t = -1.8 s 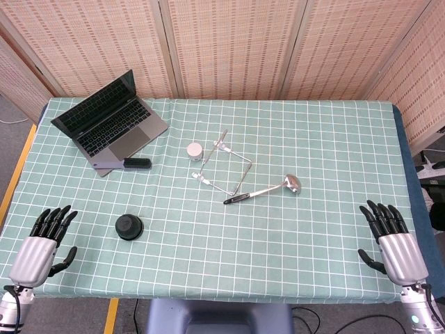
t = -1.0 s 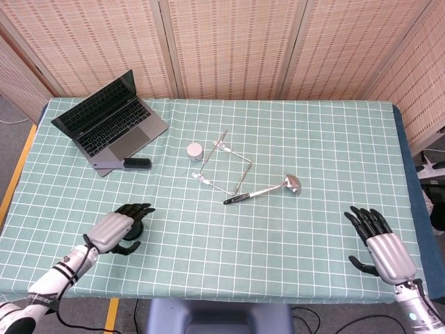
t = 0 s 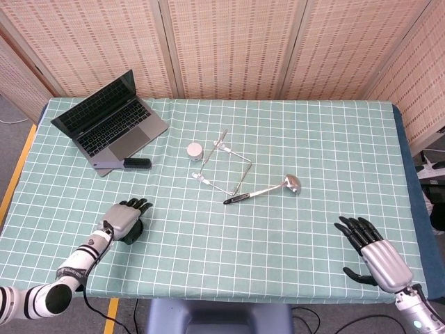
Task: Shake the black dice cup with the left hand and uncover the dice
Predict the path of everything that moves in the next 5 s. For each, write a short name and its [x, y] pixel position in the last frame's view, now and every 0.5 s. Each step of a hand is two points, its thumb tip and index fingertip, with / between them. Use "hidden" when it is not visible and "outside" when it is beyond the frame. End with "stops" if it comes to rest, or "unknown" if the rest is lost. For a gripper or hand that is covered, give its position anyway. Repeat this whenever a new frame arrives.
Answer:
black dice cup cover: [129, 227] [129, 227] [129, 227] [129, 227] [127, 228] [127, 229] [133, 223] [133, 203] [125, 196] [120, 210] [110, 210]
black dice cup base: [131, 228] [131, 228] [131, 228] [131, 228] [129, 229] [129, 230] [135, 224] [139, 203] [134, 196] [125, 211] [113, 211]
left robot hand: [139, 229]/[152, 205] [136, 232]/[148, 209] [131, 236]/[144, 210] [127, 238]/[138, 214] [124, 239]/[136, 215] [123, 240]/[135, 216] [128, 235]/[139, 210] [130, 217]/[137, 189] [123, 211]/[130, 181] [117, 223]/[128, 196] [106, 222]/[119, 197]

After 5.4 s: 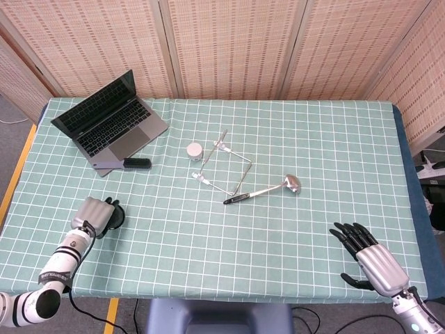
black dice cup cover: [110, 215] [125, 221] [129, 222] [132, 220] [132, 220] [133, 219] [133, 219] [133, 219] [133, 220] [132, 216] [114, 211]
black dice cup base: [113, 216] [127, 222] [131, 223] [133, 221] [133, 221] stops
left robot hand: [106, 229]/[118, 202] [120, 233]/[132, 207] [125, 235]/[139, 208] [127, 234]/[143, 203] [128, 233]/[143, 202] [128, 231]/[141, 205] [129, 231]/[139, 206] [128, 230]/[140, 204] [128, 231]/[141, 201] [126, 226]/[136, 201] [109, 222]/[116, 196]

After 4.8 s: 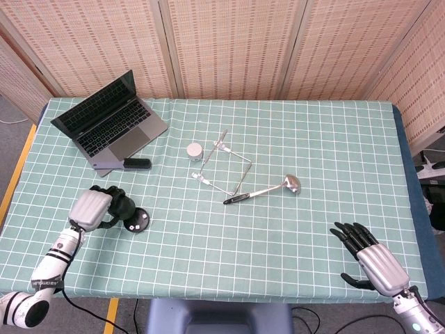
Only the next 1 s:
black dice cup cover: [122, 207] [103, 216] [104, 217]
left robot hand: [117, 219]/[124, 193] [98, 228]/[105, 201] [90, 226]/[95, 191]

